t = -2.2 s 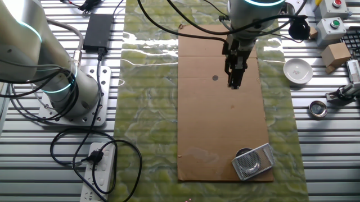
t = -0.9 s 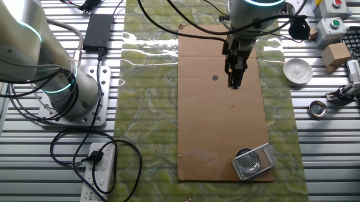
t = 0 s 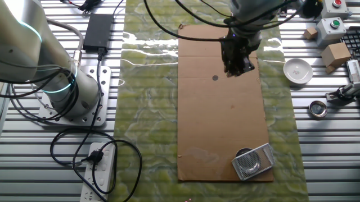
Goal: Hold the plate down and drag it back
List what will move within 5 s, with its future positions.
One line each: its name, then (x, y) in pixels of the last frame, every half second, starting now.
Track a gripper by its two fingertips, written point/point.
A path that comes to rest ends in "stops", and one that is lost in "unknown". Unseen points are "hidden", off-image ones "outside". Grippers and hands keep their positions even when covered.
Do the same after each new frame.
gripper: (228, 72)/(231, 77) (237, 90)/(237, 90) (247, 111)/(247, 111) (248, 123)/(248, 123) (249, 123)/(249, 123) (249, 122)/(249, 122) (249, 122)/(249, 122) (250, 123)/(250, 123) (250, 133)/(250, 133) (246, 141)/(246, 141) (245, 144)/(245, 144)

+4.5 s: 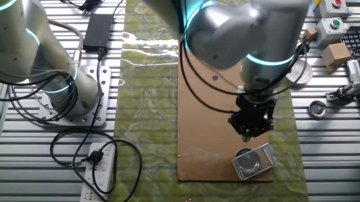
small round metal plate: (247, 161) (247, 161) (247, 161) (247, 161) (247, 161) (247, 160) (247, 159) (246, 156) (244, 153) (243, 151) (243, 150)
gripper: (246, 141)/(246, 141) (245, 143)/(245, 143) (245, 147)/(245, 147) (245, 151)/(245, 151) (245, 152)/(245, 152) (245, 153)/(245, 153) (244, 152)/(244, 152) (243, 149)/(243, 149) (240, 146)/(240, 146) (239, 143)/(239, 143) (238, 143)/(238, 143)

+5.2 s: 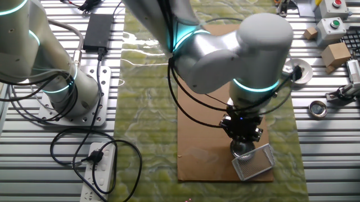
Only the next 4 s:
small round metal plate: (242, 149) (241, 148) (239, 144) (236, 141) (234, 138) (231, 135) (230, 132) stops
gripper: (237, 143)/(237, 143) (234, 142)/(234, 142) (231, 140)/(231, 140) (229, 137)/(229, 137) (228, 132)/(228, 132) (226, 128)/(226, 128) (224, 124)/(224, 124) stops

